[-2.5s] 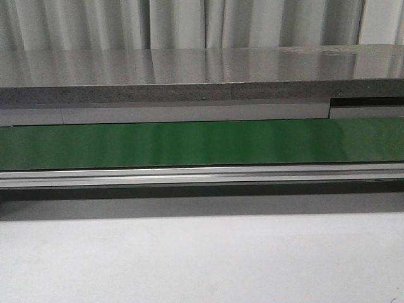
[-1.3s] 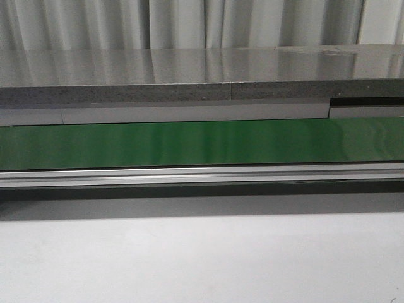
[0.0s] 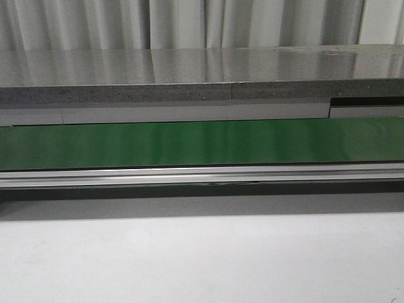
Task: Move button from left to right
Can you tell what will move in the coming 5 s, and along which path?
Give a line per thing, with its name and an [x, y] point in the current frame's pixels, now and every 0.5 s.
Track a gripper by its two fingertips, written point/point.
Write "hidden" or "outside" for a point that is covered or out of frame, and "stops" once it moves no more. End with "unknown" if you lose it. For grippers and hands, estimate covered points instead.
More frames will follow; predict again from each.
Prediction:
black push button with yellow cap: hidden hidden hidden hidden hidden hidden hidden hidden hidden [5, 131] [13, 135]

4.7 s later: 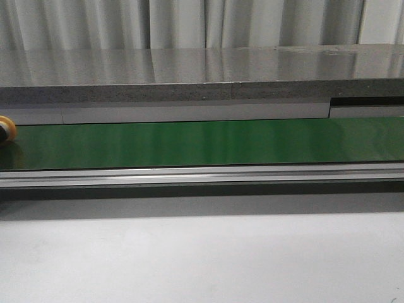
black push button with yellow cap: [5, 131] [18, 138] [47, 138] [77, 138] [109, 137] [140, 136] [170, 135] [196, 135] [221, 134] [248, 134] [275, 133]
robot's right gripper: outside outside outside outside outside outside outside outside outside [371, 59]/outside [289, 85]/[327, 90]

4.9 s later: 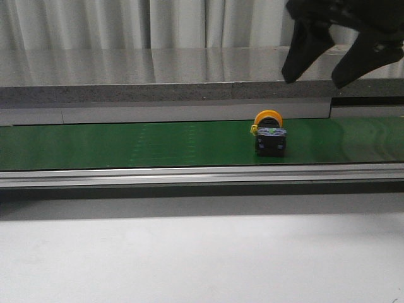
black push button with yellow cap: [270, 133] [299, 133] [307, 134] [381, 82] hidden hidden hidden hidden hidden hidden hidden
robot's right gripper: [298, 74]/[337, 80] [283, 126]/[318, 126] [294, 136]/[317, 135] [380, 81]/outside outside outside outside outside outside outside outside

